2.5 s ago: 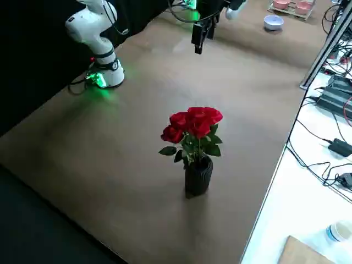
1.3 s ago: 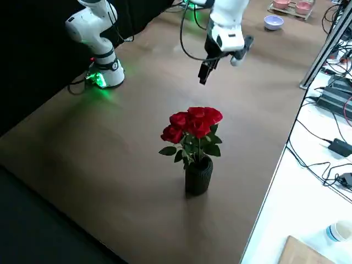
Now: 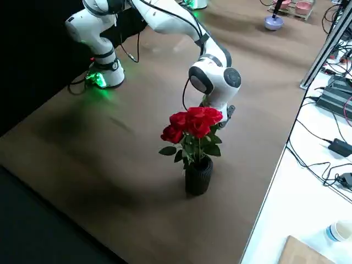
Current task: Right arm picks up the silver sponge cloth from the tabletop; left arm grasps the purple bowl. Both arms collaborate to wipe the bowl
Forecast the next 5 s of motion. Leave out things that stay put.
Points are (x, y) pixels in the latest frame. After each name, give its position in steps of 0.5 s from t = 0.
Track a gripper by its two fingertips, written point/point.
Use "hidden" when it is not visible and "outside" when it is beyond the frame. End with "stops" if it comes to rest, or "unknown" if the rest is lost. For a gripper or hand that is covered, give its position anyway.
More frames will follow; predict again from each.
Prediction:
purple bowl: (273, 23) (274, 23) (274, 24) (272, 25) (265, 30) (252, 42) (239, 54) (230, 63) stops
silver sponge cloth: hidden hidden hidden hidden hidden hidden hidden (222, 55) (224, 57) (225, 59) (227, 61)
robot's left gripper: (274, 16)/(276, 11) (273, 18)/(274, 15) (274, 16)/(274, 16) (275, 19)/(276, 18) (266, 24)/(266, 24) (242, 37)/(242, 37) (232, 51)/(232, 51) (232, 56)/(232, 56) stops
robot's right gripper: (194, 126)/(201, 117) (193, 128)/(199, 119) (194, 129)/(199, 121) (194, 127)/(197, 123) (195, 123)/(196, 123) (207, 101)/(208, 101) (221, 70)/(222, 69) (225, 53)/(226, 52) (227, 53)/(228, 52) (227, 59)/(227, 59) (227, 63)/(227, 63)

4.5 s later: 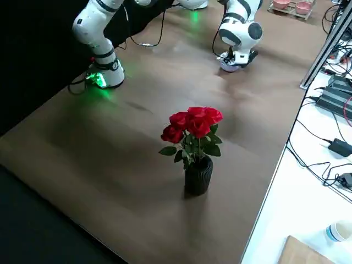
purple bowl: (230, 64) (230, 64) (230, 64) (230, 64) (230, 64) (230, 64) (230, 64) (231, 64) (231, 64) hidden (260, 32)
silver sponge cloth: (225, 59) (227, 61) (227, 61) (227, 61) (228, 61) (227, 61) (225, 59) (222, 57) (219, 64) (212, 84) (195, 106)
robot's left gripper: (232, 57)/(232, 56) (233, 57)/(233, 56) (233, 56)/(233, 56) (233, 56)/(233, 56) (233, 57)/(233, 57) (234, 57)/(234, 57) (234, 57)/(234, 57) (234, 57)/(234, 57) (234, 57)/(234, 57) (242, 51)/(242, 51) (260, 28)/(260, 28)
robot's right gripper: (227, 60)/(227, 59) (227, 64)/(227, 63) (223, 63)/(224, 63) (224, 63)/(224, 63) (229, 65)/(230, 65) (229, 65)/(229, 65) (225, 65)/(225, 65) (224, 62)/(224, 62) (223, 57)/(224, 57) (215, 85)/(216, 85) (197, 109)/(197, 109)

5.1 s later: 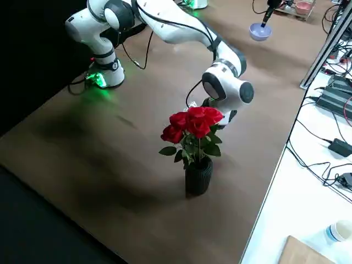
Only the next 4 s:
purple bowl: (260, 32) (265, 28) (269, 25) stops
robot's left gripper: (262, 26)/(262, 26) (270, 23)/(271, 22) (272, 18)/(272, 18) (270, 18)/(271, 18) (270, 18)/(274, 15) (280, 6)/(284, 1) outside outside outside
robot's right gripper: (196, 111)/(197, 111) (192, 118)/(196, 114) (198, 111)/(209, 99) (210, 66)/(222, 51) (194, 33)/(206, 19) (187, 31)/(199, 18) stops

